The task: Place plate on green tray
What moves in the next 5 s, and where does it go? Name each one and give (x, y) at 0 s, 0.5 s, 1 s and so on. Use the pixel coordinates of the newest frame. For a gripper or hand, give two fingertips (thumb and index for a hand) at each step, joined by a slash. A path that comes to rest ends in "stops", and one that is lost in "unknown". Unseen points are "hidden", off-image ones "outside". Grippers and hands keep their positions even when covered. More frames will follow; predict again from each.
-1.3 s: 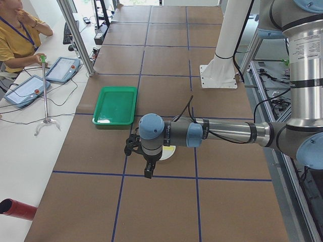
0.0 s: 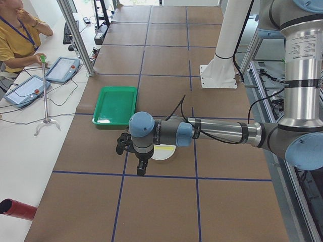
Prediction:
white plate with yellow utensil: (160, 146) (160, 146) (160, 146) (160, 146) (160, 146) (161, 143) (163, 136) hidden hidden hidden hidden
black robot gripper: (140, 175)/(141, 172) (144, 173)/(145, 170) (148, 171)/(149, 168) (152, 169)/(153, 166) (156, 168)/(157, 165) (159, 164)/(160, 161) (159, 157)/(160, 154) (151, 147)/(152, 144) (135, 134)/(136, 132) (119, 121)/(120, 119) (111, 114)/(112, 112)
human hand on the left: (18, 13)/(17, 9) (18, 13)/(17, 9) (18, 13)/(18, 9) (18, 12)/(17, 9) (17, 12)/(16, 9) (18, 13)/(17, 9) (18, 14)/(18, 11) (21, 15)/(21, 12) (27, 17)/(25, 14) (32, 18)/(29, 16) (36, 19)/(33, 17)

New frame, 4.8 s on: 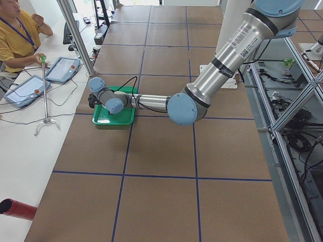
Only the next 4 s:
black robot gripper: (110, 114)/(111, 111) (112, 115)/(113, 113) (115, 116)/(115, 114) (123, 134)/(123, 132) (134, 156)/(135, 153) (148, 174)/(149, 171) (152, 179)/(153, 176) (150, 178)/(150, 175) (148, 177)/(148, 174)
human hand on the left: (35, 19)/(32, 17) (37, 20)/(36, 18) (38, 22)/(39, 20) (42, 29)/(44, 28) (44, 34)/(47, 35) outside outside outside outside

